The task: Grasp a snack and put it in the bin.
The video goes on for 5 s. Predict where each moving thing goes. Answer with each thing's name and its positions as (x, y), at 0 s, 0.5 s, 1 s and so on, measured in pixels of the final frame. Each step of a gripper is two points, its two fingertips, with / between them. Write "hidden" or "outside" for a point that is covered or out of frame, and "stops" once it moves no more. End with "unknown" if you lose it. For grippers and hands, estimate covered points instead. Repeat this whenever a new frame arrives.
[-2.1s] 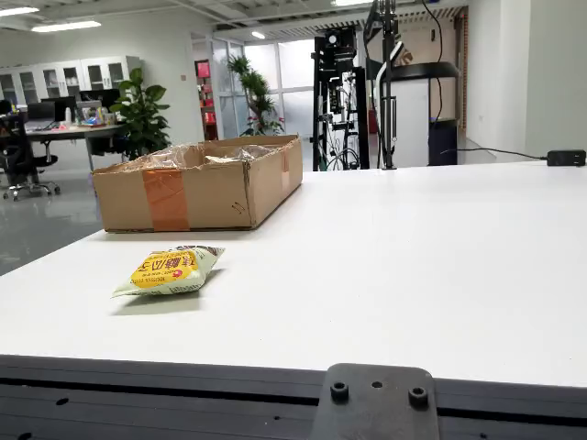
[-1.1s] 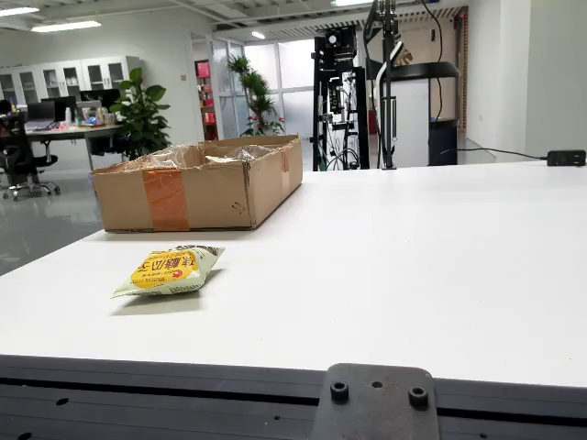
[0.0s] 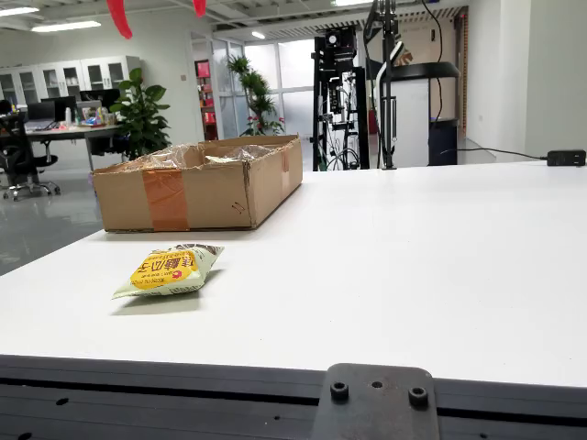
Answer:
yellow and green snack packet: (172, 270) (172, 270) (172, 270) (172, 270) (172, 270) (172, 270) (172, 270) (171, 270) (174, 273) (200, 269) (207, 262)
gripper with red fingers: (128, 38)/(201, 17) (132, 82)/(208, 65) (135, 126)/(216, 113) (138, 170)/(223, 161) (138, 196)/(220, 187) (137, 221)/(217, 213) (136, 247)/(215, 238) (133, 266)/(209, 260) (138, 277)/(211, 267) (170, 282)/(226, 259) (181, 271)/(231, 251)

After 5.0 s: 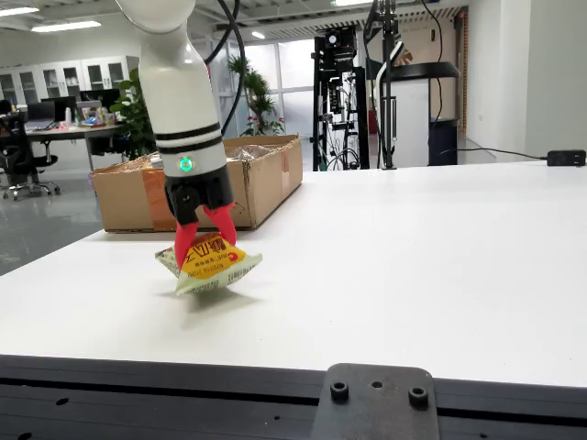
yellow and green snack packet: (207, 262) (211, 192) (214, 122) (216, 74) (215, 61) (215, 60) (217, 110) (218, 159) stops
gripper with red fingers: (181, 271)/(231, 251) (191, 208)/(231, 182) (202, 144)/(232, 113) (210, 99)/(231, 67) (215, 83)/(227, 56) (217, 72)/(223, 49) (209, 79)/(219, 56) (201, 86)/(215, 62) (176, 53)/(182, 41) (192, 40)/(195, 38) (204, 42)/(209, 40)

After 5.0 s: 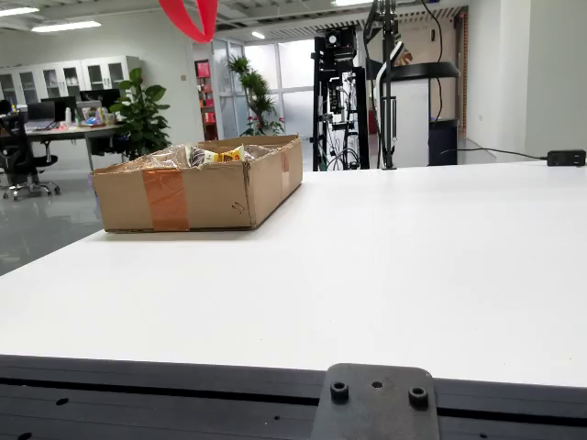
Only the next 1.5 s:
gripper with red fingers: (204, 42)/(209, 40) (172, 27)/(179, 24) outside outside

